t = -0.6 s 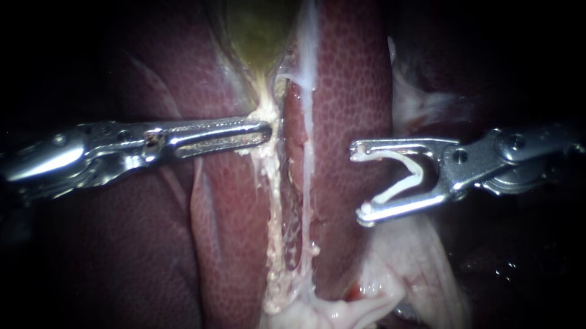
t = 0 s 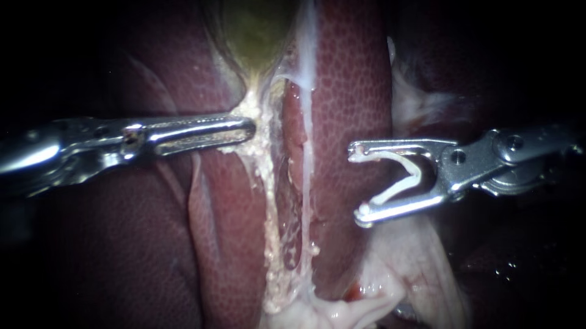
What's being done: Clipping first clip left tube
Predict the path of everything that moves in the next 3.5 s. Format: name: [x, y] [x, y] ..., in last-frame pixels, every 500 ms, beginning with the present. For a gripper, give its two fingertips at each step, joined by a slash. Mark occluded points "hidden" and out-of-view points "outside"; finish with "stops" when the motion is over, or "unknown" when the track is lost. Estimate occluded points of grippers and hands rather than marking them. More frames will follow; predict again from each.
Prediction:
white surgical clip: [392, 177] [382, 181] [373, 186] [343, 204] [308, 226] [273, 248] [256, 252] [243, 251]
cream-colored duct: [266, 192] [254, 191] [242, 190] [238, 190] [237, 190] stops
left gripper: [254, 125]/[253, 134] [233, 118]/[232, 129] [212, 111]/[211, 124] stops
right gripper: [349, 150]/[357, 219] [340, 154]/[347, 223] [331, 158]/[337, 226] [306, 178]/[309, 242] [278, 201]/[275, 262] [249, 224]/[242, 281] [230, 236]/[226, 278] [214, 246]/[214, 269]

